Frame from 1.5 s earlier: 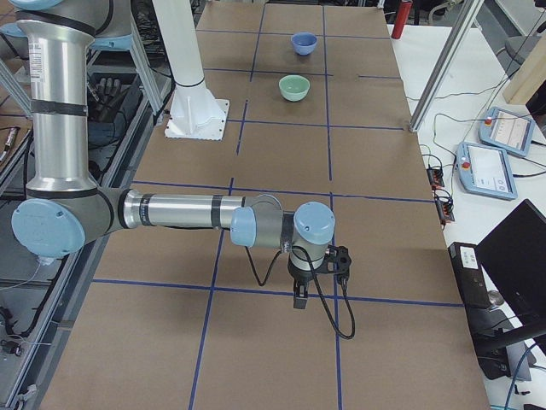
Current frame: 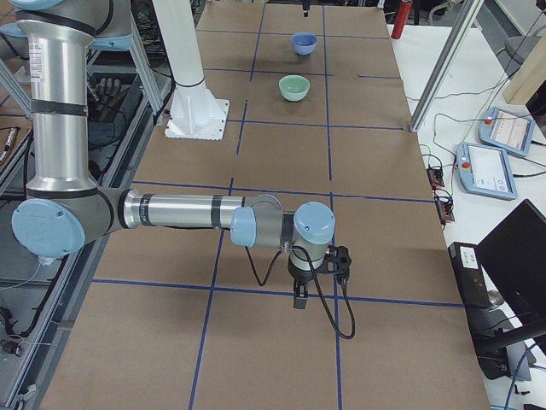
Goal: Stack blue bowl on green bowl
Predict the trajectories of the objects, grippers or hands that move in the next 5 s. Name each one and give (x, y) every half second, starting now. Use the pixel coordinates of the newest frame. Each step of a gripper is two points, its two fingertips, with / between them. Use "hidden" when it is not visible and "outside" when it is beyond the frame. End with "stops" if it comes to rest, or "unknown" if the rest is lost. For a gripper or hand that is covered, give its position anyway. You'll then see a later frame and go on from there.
blue bowl: (304, 43) (304, 43) (304, 42) (305, 42) (303, 52) (300, 64) (297, 73) (296, 78) (294, 82) stops
right gripper: (305, 17)/(306, 15) (305, 34)/(306, 31) (305, 35)/(305, 33) (305, 34)/(305, 33) (301, 44)/(301, 42) (296, 55)/(296, 53) (293, 63)/(292, 62) (291, 68)/(290, 66) (289, 73)/(288, 71) (291, 72)/(288, 69) (295, 67)/(289, 61)

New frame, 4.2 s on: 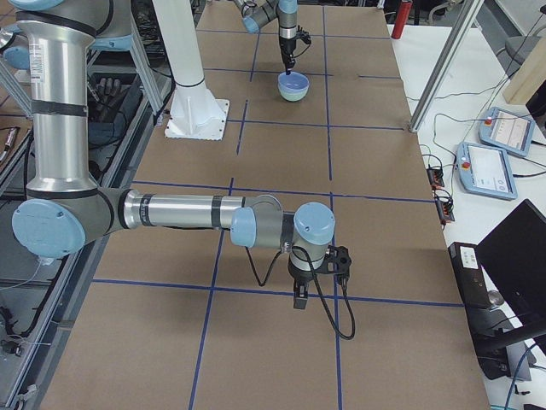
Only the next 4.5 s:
right gripper: (288, 75)/(288, 73) (292, 70)/(289, 65) (297, 57)/(293, 51) (301, 32)/(301, 27) outside outside outside outside outside outside

